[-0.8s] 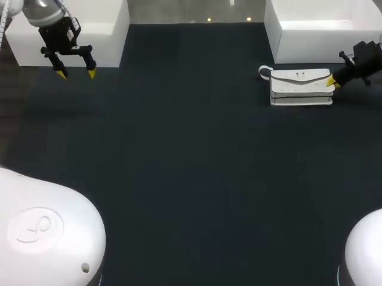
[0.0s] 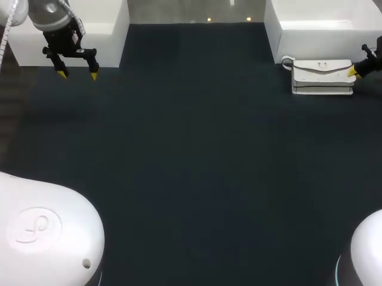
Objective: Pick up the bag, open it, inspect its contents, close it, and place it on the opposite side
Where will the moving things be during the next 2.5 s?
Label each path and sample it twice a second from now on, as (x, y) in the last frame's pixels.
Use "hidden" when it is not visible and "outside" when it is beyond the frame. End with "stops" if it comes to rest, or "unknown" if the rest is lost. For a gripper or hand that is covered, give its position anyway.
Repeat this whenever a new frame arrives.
white handbag: (322, 77) (325, 74) (329, 73) stops
robot's right gripper: (352, 75) (355, 71) (360, 71) (363, 71) (370, 71) (369, 67)

